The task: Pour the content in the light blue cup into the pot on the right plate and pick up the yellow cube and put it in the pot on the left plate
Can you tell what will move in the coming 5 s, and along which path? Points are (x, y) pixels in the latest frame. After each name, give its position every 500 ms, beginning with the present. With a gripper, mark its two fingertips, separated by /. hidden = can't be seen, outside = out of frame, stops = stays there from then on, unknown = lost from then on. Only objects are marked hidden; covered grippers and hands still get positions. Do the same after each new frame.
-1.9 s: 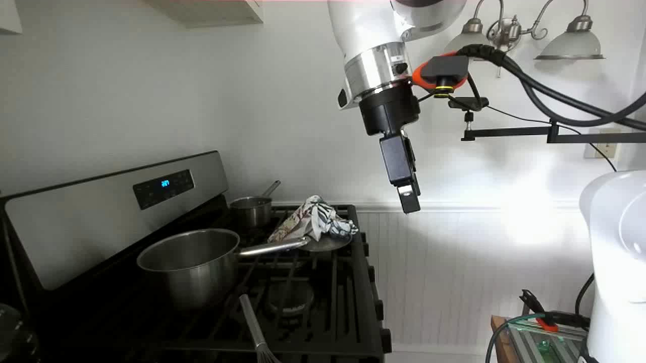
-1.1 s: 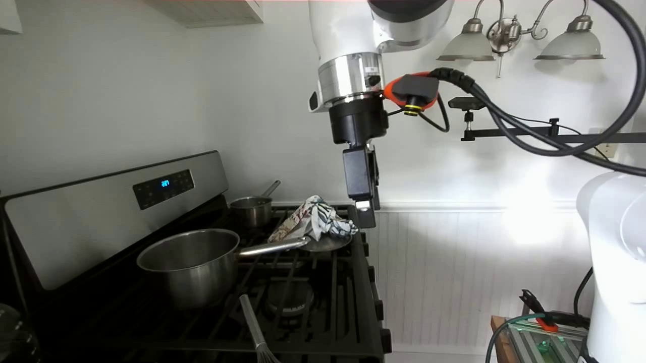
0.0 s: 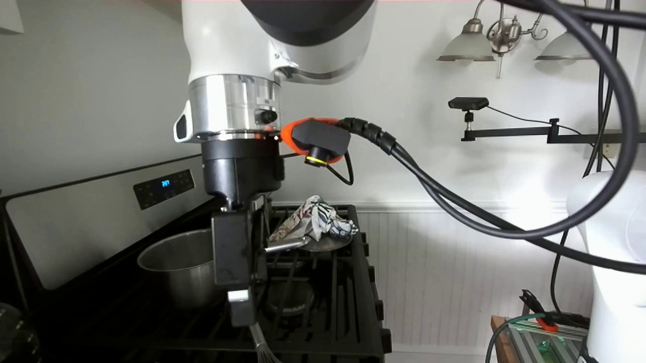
light blue cup: hidden hidden hidden hidden hidden hidden hidden (161, 353) (219, 257) (223, 258) (218, 232)
gripper: (259, 279)/(246, 318) (233, 292)/(210, 335) (194, 348)/outside outside outside outside outside (170, 336)/(168, 338) (226, 223)/(225, 225) (230, 225)/(229, 226) (248, 195)/(246, 196)

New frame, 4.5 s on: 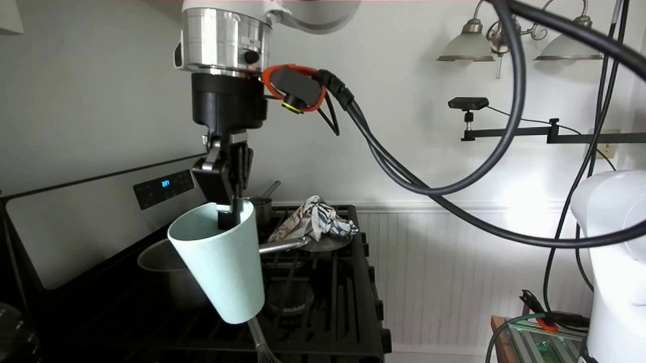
light blue cup: (223, 258) (218, 231) (213, 203) (207, 178) (200, 182) (203, 180) (197, 180) (190, 179) (189, 175) (183, 181) (166, 185)
gripper: (230, 225)/(229, 226) (248, 192)/(247, 193) (237, 164)/(236, 165) (215, 158)/(214, 160) (203, 164)/(202, 165) (212, 161)/(211, 163) (198, 158)/(197, 160) (185, 159)/(185, 161) (182, 150)/(182, 152) (183, 160)/(182, 162) (173, 167)/(172, 168)

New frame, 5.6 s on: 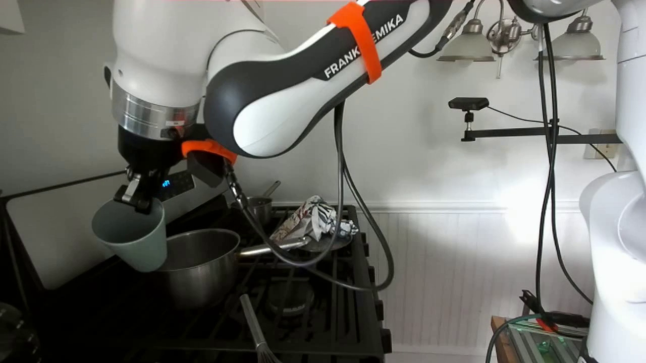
light blue cup: (132, 233) (124, 270) (123, 277) (108, 308) (93, 358) hidden hidden hidden hidden hidden hidden
gripper: (145, 207)/(143, 209) (135, 240)/(134, 242) (139, 241)/(138, 243) (122, 271)/(121, 273) (104, 337)/(102, 340) outside outside outside (73, 338)/outside (120, 349)/outside outside

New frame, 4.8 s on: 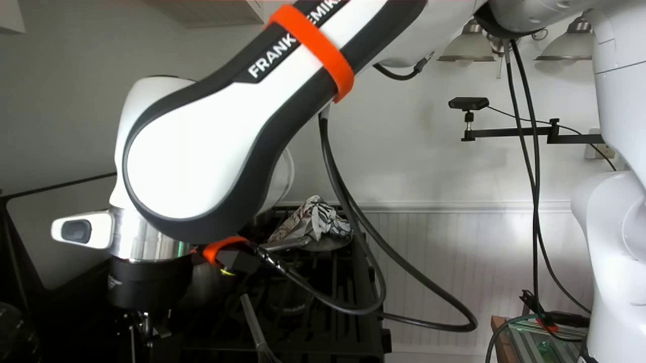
yellow block: hidden hidden hidden hidden (145, 350) (175, 263) (215, 231) (221, 231) (207, 233) (191, 249) (185, 267)
gripper: outside outside outside outside (141, 351)/outside (177, 253)/(178, 264) (228, 223)/(225, 232) (229, 226)/(226, 235) (216, 225)/(212, 233) (198, 249)/(193, 257) (198, 265)/(194, 273)

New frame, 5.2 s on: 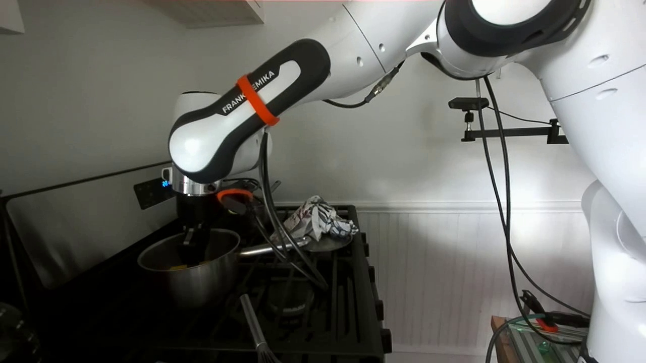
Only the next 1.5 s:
gripper: (200, 265)/(195, 275) (199, 240)/(187, 259) (209, 215)/(189, 230) (224, 191)/(195, 201)

